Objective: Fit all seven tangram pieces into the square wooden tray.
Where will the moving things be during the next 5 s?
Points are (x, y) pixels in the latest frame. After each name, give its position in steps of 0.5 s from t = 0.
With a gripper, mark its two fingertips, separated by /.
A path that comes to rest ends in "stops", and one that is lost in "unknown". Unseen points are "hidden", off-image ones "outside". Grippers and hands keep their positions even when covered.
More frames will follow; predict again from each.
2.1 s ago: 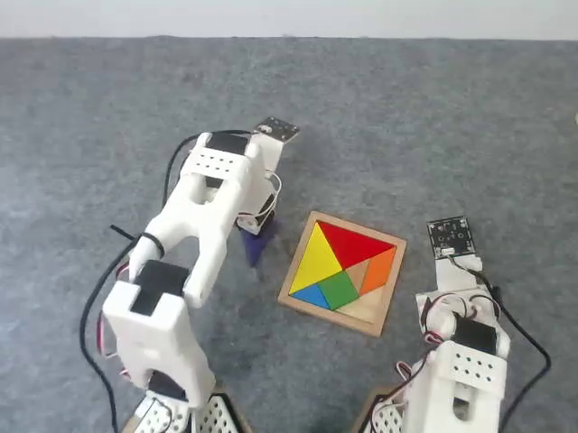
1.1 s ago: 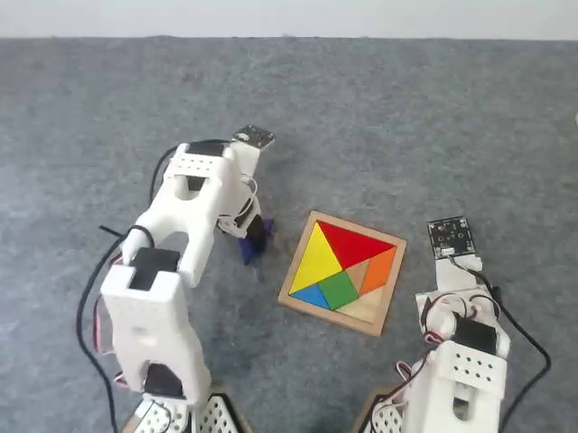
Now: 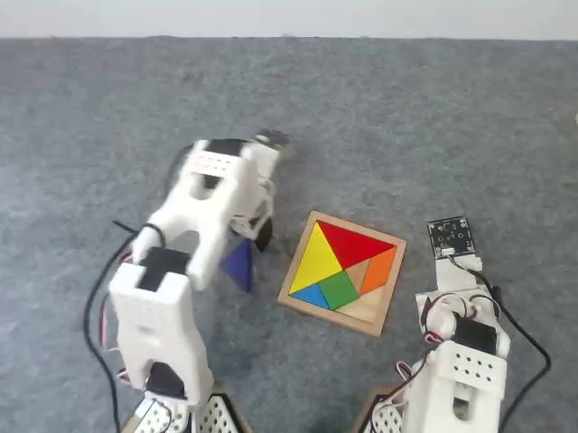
purple triangle tangram piece: (239, 265) (239, 265) (239, 265) (239, 266) (239, 267) (240, 272) (242, 284) (235, 300) (261, 274) (325, 281) (329, 283)
left gripper: (261, 252)/(235, 234) (249, 254)/(217, 246) (251, 264)/(221, 257) (250, 270)/(224, 263) (249, 273)/(227, 267) (250, 270)/(232, 264) (251, 280)/(238, 273) (247, 295)/(233, 288) (273, 271)/(260, 262) (334, 282)/(325, 272) (344, 290)/(330, 273)
right gripper: (454, 286)/(442, 287) (454, 286)/(442, 287) (454, 286)/(442, 287) (454, 286)/(442, 287) (454, 286)/(442, 287) (454, 286)/(442, 287) (455, 284)/(443, 285) (455, 284)/(443, 285) (461, 286)/(449, 286) (489, 291)/(476, 290) (487, 290)/(474, 288)

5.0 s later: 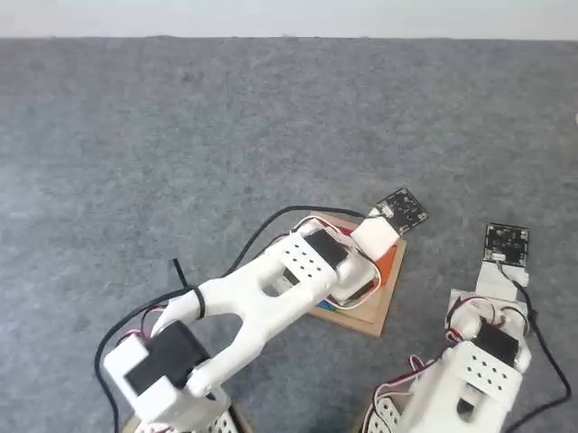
purple triangle tangram piece: (329, 283) (325, 285) (325, 285) (341, 295) (352, 303) (360, 307) stops
left gripper: (344, 290)/(330, 273) (305, 260)/(285, 246) (302, 294)/(282, 276) (319, 301)/(304, 285) (326, 302)/(313, 287) (343, 309)/(331, 295) (354, 317)/(343, 303) (353, 324)/(343, 309) (352, 330)/(343, 316) (360, 320)/(351, 306) (349, 308)/(338, 294)

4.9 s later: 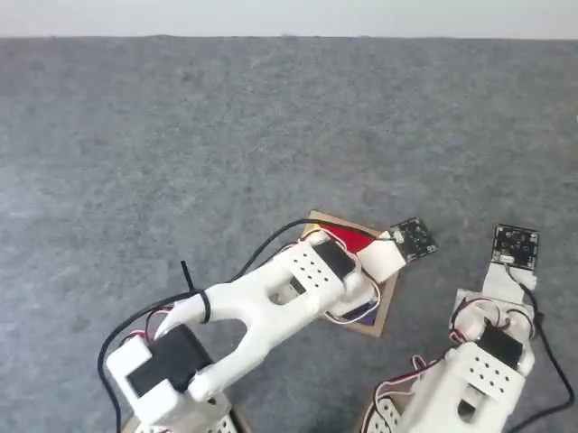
left gripper: (349, 308)/(338, 294) (350, 308)/(339, 294) (353, 318)/(344, 304) (359, 314)/(350, 300) (358, 316)/(349, 301) (354, 320)/(345, 305) (338, 306)/(328, 292) (272, 277)/(256, 269) (185, 250)/(161, 252) (183, 255)/(161, 255) (183, 271)/(168, 269)
right gripper: (492, 291)/(480, 289) (491, 291)/(479, 289) (491, 291)/(479, 289) (491, 291)/(479, 289) (491, 291)/(479, 289) (491, 291)/(479, 289) (490, 290)/(477, 288) (478, 285)/(466, 284) (455, 277)/(443, 277) (443, 289)/(431, 291) (441, 288)/(428, 290)

